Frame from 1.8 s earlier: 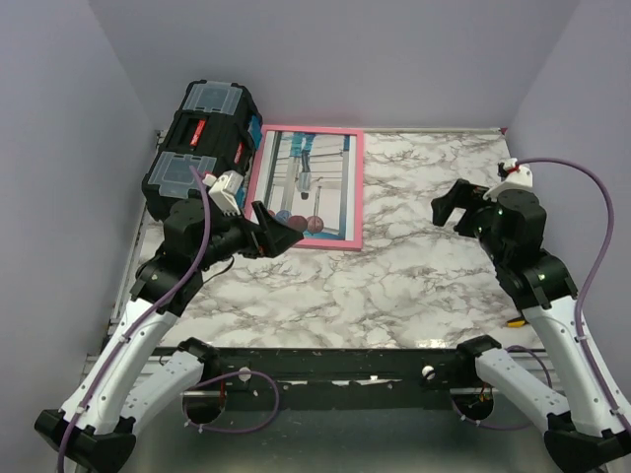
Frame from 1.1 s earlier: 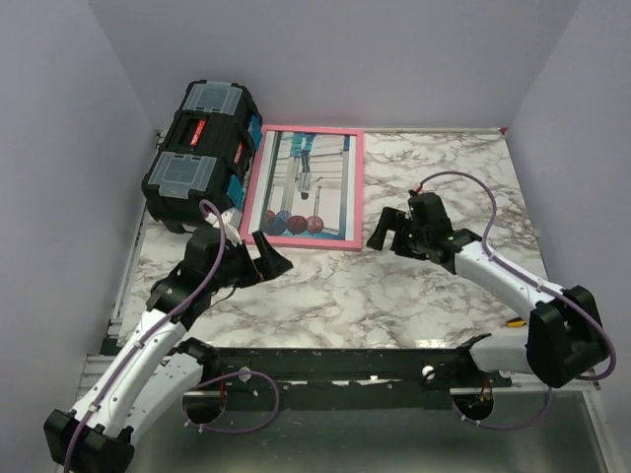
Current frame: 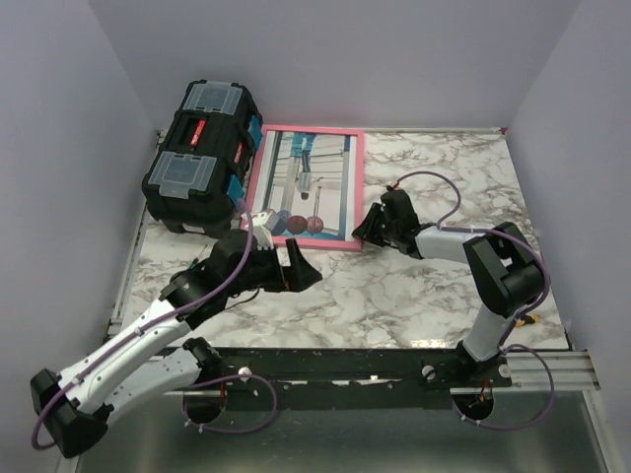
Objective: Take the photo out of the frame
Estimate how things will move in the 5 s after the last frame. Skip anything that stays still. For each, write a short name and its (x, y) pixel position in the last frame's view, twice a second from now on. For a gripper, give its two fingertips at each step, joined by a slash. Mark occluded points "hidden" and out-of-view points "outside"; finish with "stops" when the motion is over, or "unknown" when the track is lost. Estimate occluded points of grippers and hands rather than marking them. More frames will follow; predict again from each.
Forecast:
pink picture frame: (307, 186) (315, 194) (320, 199) (319, 200) (316, 199) (316, 188) (327, 189) (334, 206) (343, 213) (360, 220) (374, 228)
robot's left gripper: (291, 273)/(320, 274) (318, 258)/(349, 280) (338, 250)/(356, 278) (356, 240)/(363, 256) (354, 242)/(355, 246) (339, 230)/(344, 235) (314, 226)/(324, 229) (288, 250)/(295, 249) (294, 266)/(299, 263) (316, 278)/(320, 273) (325, 289)/(329, 283)
robot's right gripper: (354, 234)/(360, 236) (367, 248)/(373, 250) (373, 249)/(379, 251) (374, 248)/(379, 251) (369, 236)/(379, 241) (391, 206)/(422, 218) (411, 201)/(442, 215) (399, 214)/(428, 226) (393, 222)/(423, 233) (393, 227)/(422, 237) (393, 228)/(422, 239)

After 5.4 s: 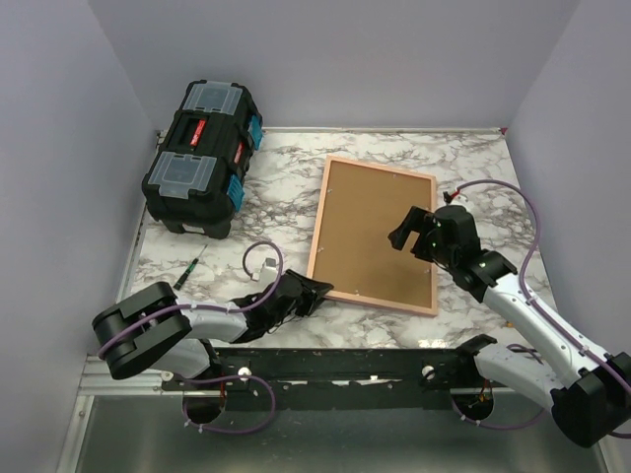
green and black screwdriver: (190, 268) (190, 268) (190, 268) hidden (190, 268) (195, 267) (210, 265) (227, 254) (239, 244) (241, 239) (243, 235)
robot's left gripper: (325, 296)/(329, 288) (317, 308)/(336, 291) (280, 311)/(308, 297) (198, 275)/(218, 247) (173, 266)/(173, 236) (176, 270)/(175, 239) (199, 275)/(203, 244) (212, 277)/(232, 253) (210, 280)/(233, 261) (216, 273)/(243, 249) (220, 258)/(249, 246)
robot's right gripper: (393, 234)/(422, 244) (392, 237)/(422, 248) (391, 239)/(421, 248) (380, 248)/(408, 255) (379, 247)/(407, 253) (381, 244)/(408, 250) (382, 245)/(409, 250) (380, 246)/(408, 252) (381, 246)/(408, 252) (333, 251)/(358, 245) (255, 229)/(274, 214)

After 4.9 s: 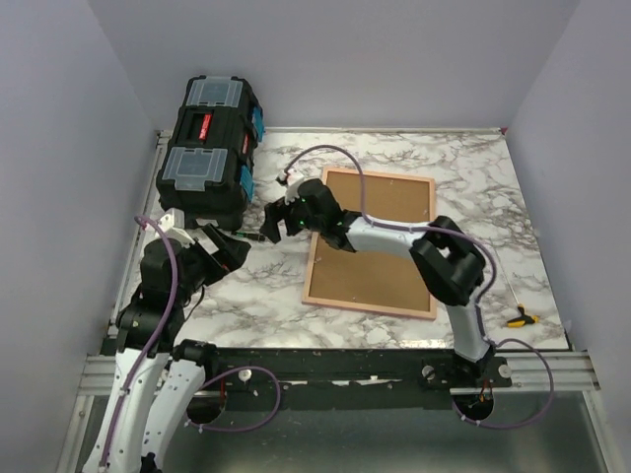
green and black screwdriver: (244, 235) (239, 235) (252, 288) (292, 300) (308, 283) (303, 285) (298, 289) (295, 300) (297, 303) (299, 303) hidden
robot's left gripper: (220, 258)/(248, 244) (216, 260)/(246, 252) (205, 268)/(237, 258) (249, 279)/(271, 269) (291, 294)/(305, 285) (299, 280)/(309, 270) (306, 280)/(307, 279) (302, 304)/(302, 302) (299, 300)/(299, 298) (287, 310)/(294, 281) (269, 295)/(292, 281)
robot's right gripper: (262, 229)/(283, 215) (242, 248)/(251, 238) (266, 294)/(267, 293) (311, 308)/(312, 307) (321, 296)/(322, 295) (313, 297)/(315, 296) (303, 304)/(317, 294) (296, 312)/(310, 301) (291, 307)/(298, 301) (313, 293)/(318, 290) (339, 264)/(344, 264)

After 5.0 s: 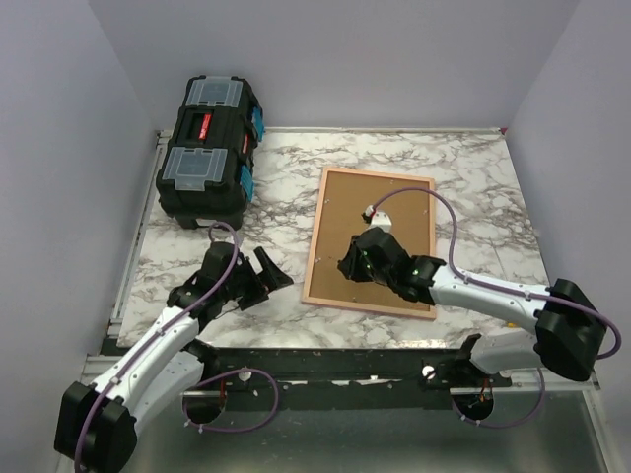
robot's left gripper: (268, 294)/(291, 280) (289, 286)/(310, 280) (299, 288)/(312, 285) (298, 287)/(310, 285) (300, 289)/(308, 287) (301, 289)/(308, 288) (301, 289)/(308, 288) (298, 290)/(308, 288) (298, 285)/(313, 282) (298, 292)/(313, 289) (299, 292)/(313, 289)
robot's right gripper: (340, 266)/(345, 265) (328, 259)/(333, 259) (328, 262)/(333, 262) (330, 258)/(335, 258) (325, 259)/(330, 259) (324, 267)/(329, 266) (327, 270)/(332, 270) (335, 268)/(340, 267) (353, 243)/(358, 243) (339, 194)/(343, 194) (335, 195)/(339, 196)

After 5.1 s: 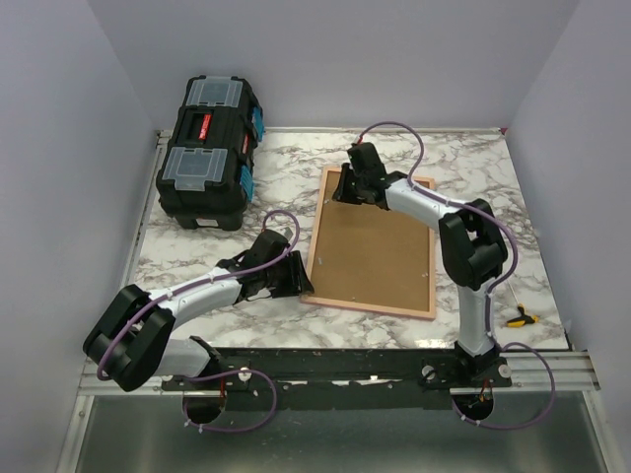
robot's right gripper: (334, 198)/(339, 199) (332, 206)/(336, 207) (333, 213)/(337, 214) (336, 213)/(341, 214) (334, 202)/(339, 203) (334, 202)/(338, 202) (333, 205)/(337, 206) (333, 209)/(337, 210) (329, 209)/(333, 209) (330, 213)/(335, 213) (333, 212)/(338, 212)

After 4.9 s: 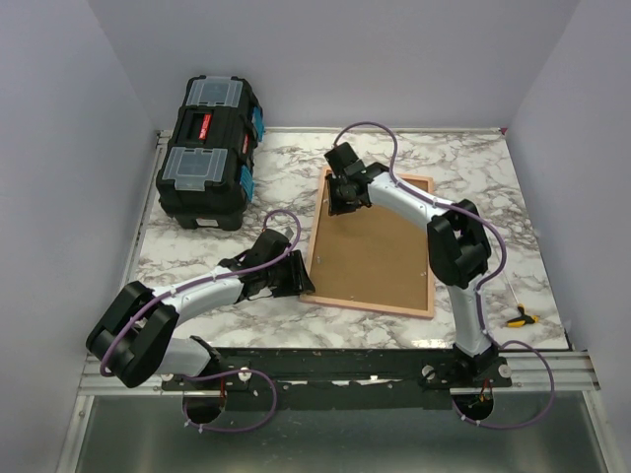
green and black screwdriver: hidden hidden (352, 254) (334, 300) (320, 316) (314, 309) (314, 299) (318, 285) (340, 228) hidden hidden
robot's left gripper: (301, 291)/(314, 288) (300, 290)/(315, 287) (294, 266)/(316, 269) (310, 298)/(323, 314) (321, 335)/(321, 335) (316, 314)/(317, 315) (318, 308)/(319, 309) (316, 303)/(317, 304) (277, 275)/(303, 273) (296, 281)/(308, 279) (302, 280)/(313, 279)
robot's right gripper: (333, 213)/(338, 212) (340, 220)/(345, 219) (346, 262)/(349, 261) (329, 319)/(329, 317) (328, 327)/(327, 325) (313, 301)/(317, 297) (313, 291)/(314, 289) (309, 290)/(309, 290) (336, 211)/(340, 211) (342, 192)/(345, 193) (337, 182)/(341, 183)

